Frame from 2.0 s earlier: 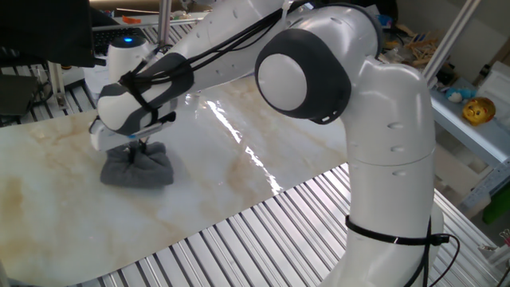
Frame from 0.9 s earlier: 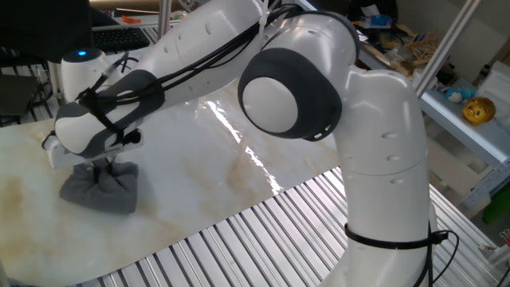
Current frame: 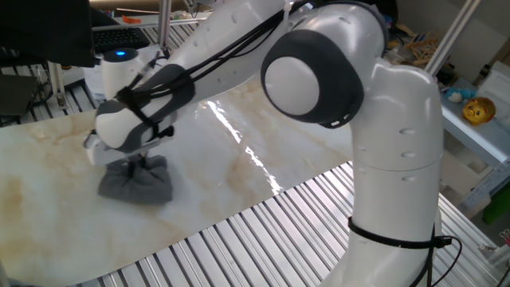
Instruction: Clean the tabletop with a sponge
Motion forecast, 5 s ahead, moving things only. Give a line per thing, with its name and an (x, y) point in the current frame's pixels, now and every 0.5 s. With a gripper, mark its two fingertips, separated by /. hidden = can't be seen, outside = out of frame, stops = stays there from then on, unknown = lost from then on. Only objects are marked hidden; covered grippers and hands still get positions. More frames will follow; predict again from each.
grey folded cloth: (137, 180) (154, 176) (157, 175) (153, 176) (133, 183) (119, 193) (124, 200) (133, 201) (150, 195) (150, 188) (139, 181)
gripper: (141, 173)/(134, 176) (156, 169)/(150, 172) (164, 166)/(158, 170) (152, 170)/(146, 173) (134, 177)/(127, 180) (124, 183)/(116, 186) (127, 188)/(119, 191) (137, 195)/(130, 198) (154, 183)/(148, 187) (155, 176)/(148, 179) (143, 173)/(136, 176)

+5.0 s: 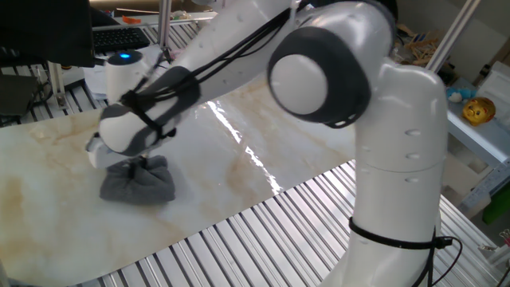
grey folded cloth: (139, 181) (125, 176) (120, 178) (113, 186) (106, 195) (110, 198) (127, 195) (149, 188) (157, 174) (145, 171) (120, 175)
gripper: (142, 173)/(135, 176) (128, 169)/(121, 172) (124, 170)/(116, 173) (110, 175)/(102, 177) (107, 182)/(99, 185) (113, 190)/(105, 193) (140, 185)/(133, 188) (156, 179)/(150, 183) (158, 163)/(152, 166) (142, 162)/(135, 165) (122, 167)/(115, 169)

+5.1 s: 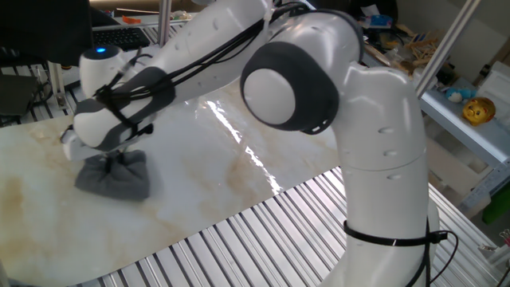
grey folded cloth: (115, 175) (103, 181) (96, 186) (102, 184) (126, 176) (148, 168) (166, 163) (169, 162) (171, 160) (178, 155) (182, 153)
gripper: (118, 168)/(111, 171) (104, 175)/(96, 178) (103, 177)/(95, 179) (109, 174)/(102, 176) (130, 166)/(123, 169) (152, 160)/(146, 164) (170, 156)/(164, 159) (172, 156)/(166, 159) (174, 154)/(168, 157) (181, 145)/(176, 148) (182, 147)/(176, 149)

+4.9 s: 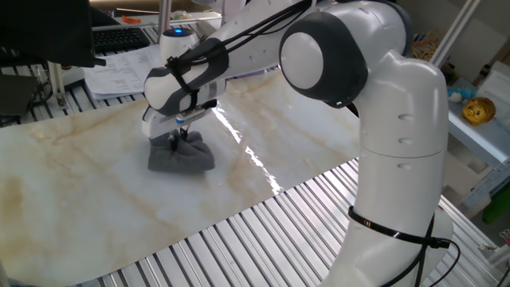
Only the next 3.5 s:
grey folded cloth: (181, 153) (186, 152) (190, 148) (194, 148) stops
gripper: (182, 147)/(176, 149) (186, 146)/(181, 149) (191, 141)/(186, 144) (197, 141)/(192, 143) stops

